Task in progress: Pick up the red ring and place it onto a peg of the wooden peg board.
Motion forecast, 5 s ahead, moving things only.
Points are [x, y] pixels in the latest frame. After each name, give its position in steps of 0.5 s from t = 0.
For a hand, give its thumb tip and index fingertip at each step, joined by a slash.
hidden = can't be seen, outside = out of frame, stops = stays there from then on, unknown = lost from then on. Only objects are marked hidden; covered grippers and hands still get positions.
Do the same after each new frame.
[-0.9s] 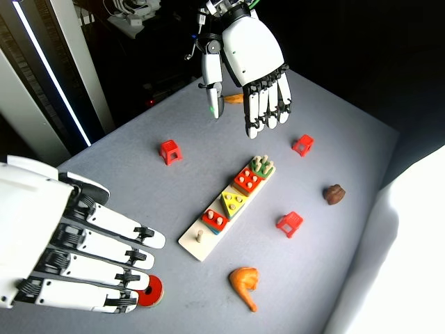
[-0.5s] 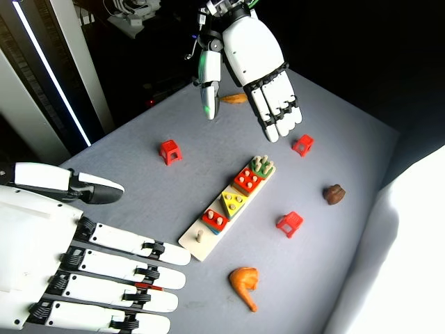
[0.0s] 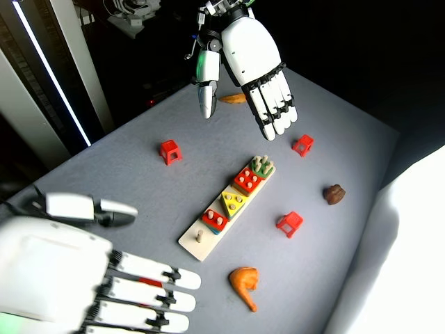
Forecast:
left robot hand: [136, 214]/[200, 282] [133, 268]/[208, 296] [134, 276]/[204, 297] [135, 284]/[201, 298] [136, 287]/[195, 296] [138, 287]/[179, 291] [148, 279]/[185, 282] [178, 238]/[216, 236] [187, 227]/[223, 224] [188, 223]/[222, 219] [184, 223]/[219, 220]
right robot hand: [207, 118]/[270, 139] [209, 115]/[275, 136] [211, 116]/[275, 135] [213, 117]/[275, 135] [214, 118]/[277, 134] [216, 117]/[279, 132] [220, 116]/[282, 130] [220, 116]/[282, 130] [221, 115]/[283, 128] stops

